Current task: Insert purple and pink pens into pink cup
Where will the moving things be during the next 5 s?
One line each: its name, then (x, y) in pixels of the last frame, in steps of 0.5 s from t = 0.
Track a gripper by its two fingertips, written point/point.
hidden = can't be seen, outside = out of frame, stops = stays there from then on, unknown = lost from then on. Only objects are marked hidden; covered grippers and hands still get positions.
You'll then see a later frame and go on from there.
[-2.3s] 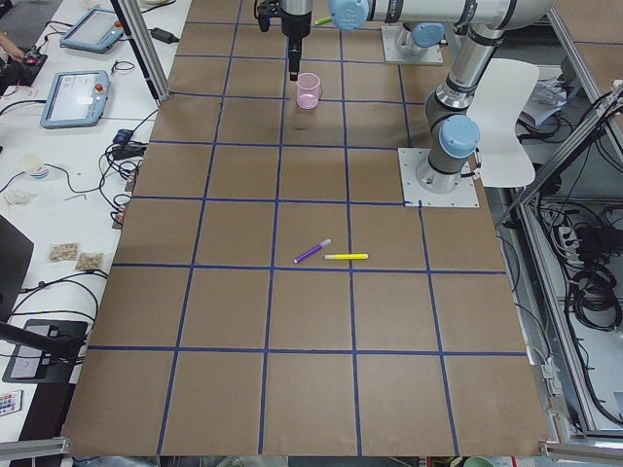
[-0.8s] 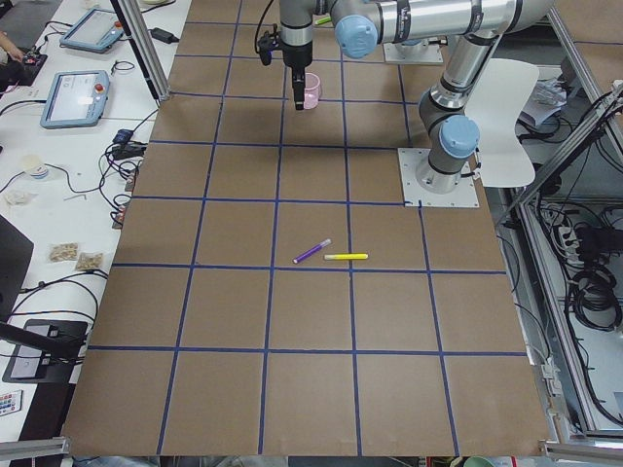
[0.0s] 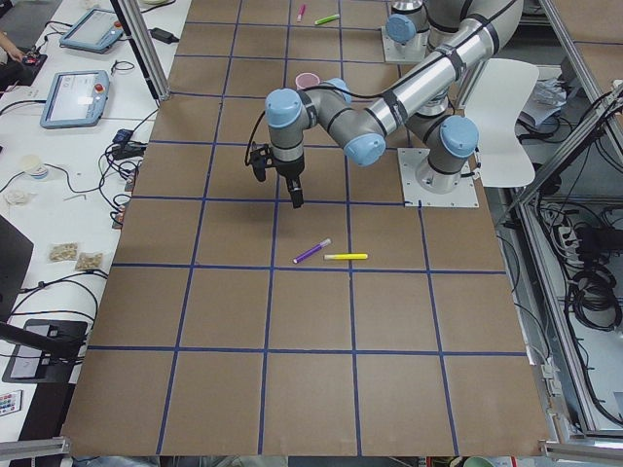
purple pen: (312, 251) (312, 251) (312, 251) (312, 251) (312, 251) (312, 252) (312, 252) (307, 248) (296, 233) (291, 190) (287, 149)
robot's left gripper: (297, 207)/(291, 184) (294, 244)/(288, 219) (298, 262)/(291, 237) (300, 263)/(294, 242) (301, 263)/(296, 243) (302, 263)/(297, 244) (299, 257)/(298, 252) (292, 254)/(291, 249) (281, 238)/(280, 233) (271, 193)/(271, 188) (271, 152)/(270, 147)
robot's right gripper: outside outside outside (312, 4)/(296, 1) (313, 8)/(297, 6) (311, 11)/(300, 9) (310, 7)/(305, 6) outside outside (289, 3)/(283, 2) (298, 15)/(292, 14)

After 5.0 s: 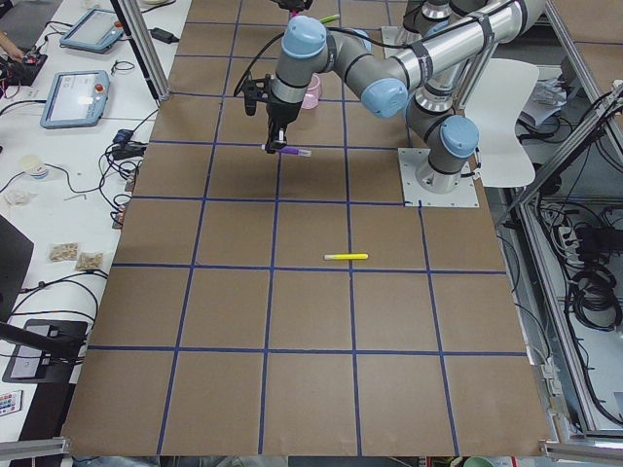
purple pen: (287, 150) (289, 133) (290, 118) (290, 118) (290, 118) (290, 117) (290, 108) (292, 91) (298, 75) (303, 63) (300, 64)
pink pen: (293, 20) hidden hidden hidden (310, 73) (309, 78) (308, 84) stops
robot's left gripper: (270, 154)/(270, 149) (275, 134)/(275, 129) (274, 118)/(275, 113) (274, 117)/(274, 113) (274, 117)/(274, 113) (274, 117)/(274, 113) (274, 113)/(275, 109) (276, 85)/(276, 80) (289, 68)/(289, 64) stops
robot's right gripper: (298, 14)/(292, 13) (302, 31)/(296, 30) (308, 47)/(302, 45) (315, 50)/(309, 49) (316, 53)/(310, 52) (319, 55)/(306, 53) (315, 43)/(295, 38) (306, 6)/outside outside outside outside

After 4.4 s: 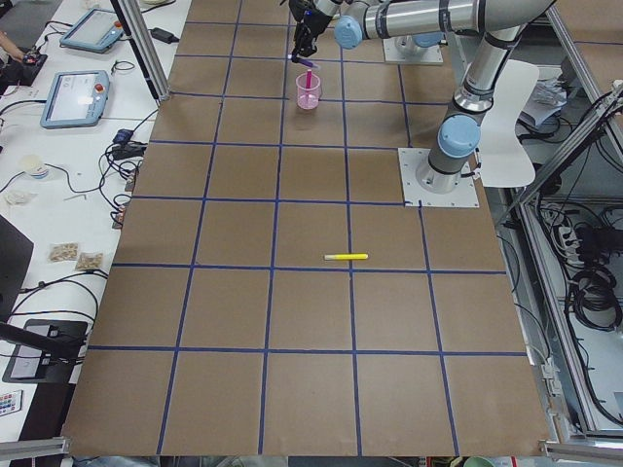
purple pen: (304, 62) (300, 64) (298, 66) (299, 70) (300, 73) (303, 81) (306, 87) (308, 92) stops
robot's left gripper: (294, 63)/(293, 60) (292, 65)/(290, 61) (288, 67)/(286, 64) (288, 71)/(286, 67) (290, 73)/(289, 69) (292, 76)/(291, 72) (295, 80)/(292, 73) (292, 70)/(285, 52) (289, 59)/(285, 42) (296, 66)/(296, 49) (297, 70)/(299, 51)

